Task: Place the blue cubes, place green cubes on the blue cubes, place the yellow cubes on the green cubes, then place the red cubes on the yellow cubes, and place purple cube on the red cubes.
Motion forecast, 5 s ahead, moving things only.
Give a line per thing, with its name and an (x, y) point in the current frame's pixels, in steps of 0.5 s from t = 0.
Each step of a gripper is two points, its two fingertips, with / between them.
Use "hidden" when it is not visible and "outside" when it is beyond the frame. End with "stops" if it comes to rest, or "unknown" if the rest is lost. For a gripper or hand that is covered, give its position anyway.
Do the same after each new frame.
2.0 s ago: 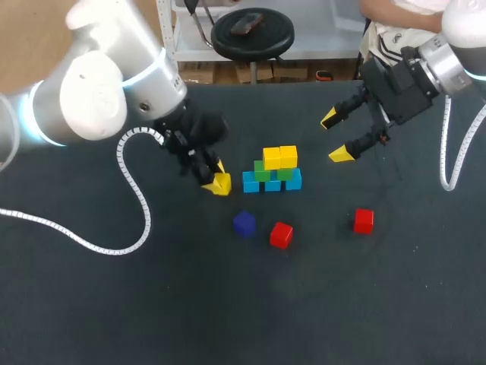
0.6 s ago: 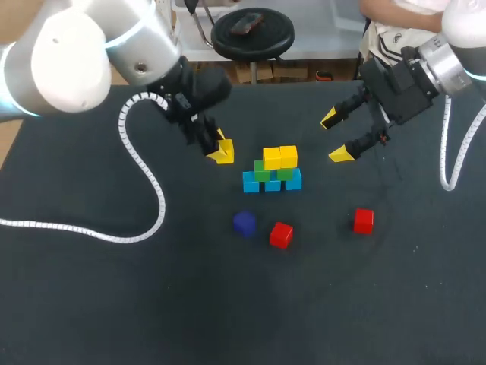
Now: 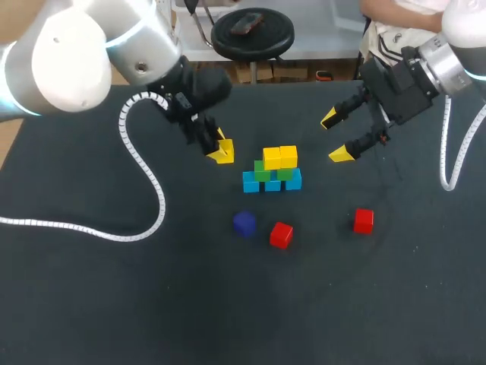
yellow cube: (224, 151) (231, 154) (238, 156) (245, 159) (248, 159) (252, 161) (255, 162) stops
robot's left gripper: (221, 144)/(221, 155) (221, 144)/(221, 156) (218, 149)/(219, 160) (238, 152)/(241, 163) (244, 153)/(247, 164) (246, 153)/(250, 164) (248, 156)/(251, 167) stops

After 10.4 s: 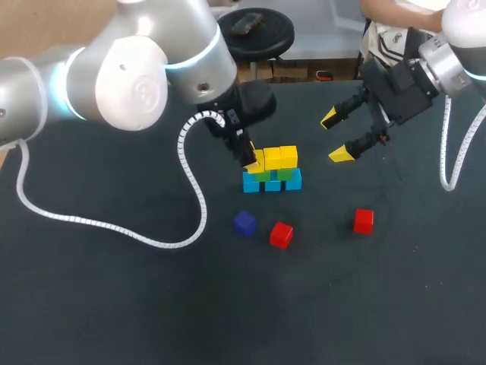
yellow cube: (256, 161) (249, 165) (214, 182) (181, 183) stops
robot's left gripper: (250, 154)/(253, 166) (251, 154)/(253, 165) (249, 143)/(257, 174) (210, 144)/(224, 175) (179, 158)/(196, 188) (174, 158)/(190, 189) (175, 156)/(190, 187) (152, 164)/(166, 196) (154, 171)/(166, 202) (166, 167)/(177, 198) (166, 166)/(176, 195)

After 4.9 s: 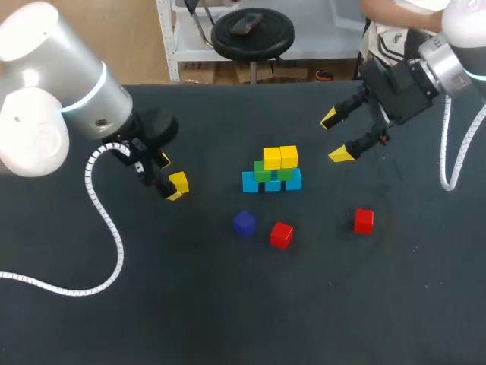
yellow cube: (178, 183) (178, 183) (178, 183) (178, 181) (176, 176) (175, 174) (182, 175) (189, 175) (206, 171) (232, 163) (251, 158)
robot's left gripper: (165, 166)/(176, 196) (169, 170)/(179, 200) (170, 168)/(180, 197) (174, 177)/(179, 191) (173, 172)/(177, 183) (174, 169)/(177, 180) (187, 173)/(190, 185) (189, 174)/(191, 186) (189, 172)/(192, 184) (229, 161)/(232, 173) (250, 157)/(253, 167)

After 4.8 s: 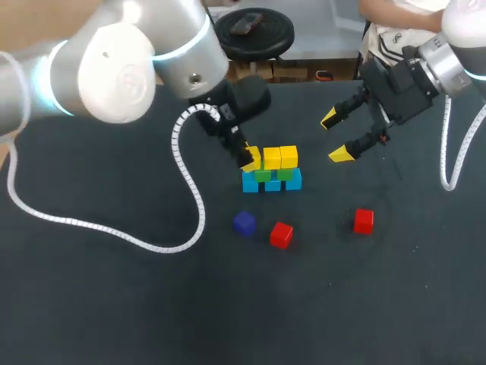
robot's left gripper: (246, 157)/(250, 168) (247, 156)/(250, 166) (246, 156)/(249, 166) (246, 156)/(250, 166) (250, 152)/(253, 163) (252, 158)/(256, 169) (253, 157)/(256, 168) (252, 159)/(255, 170) stops

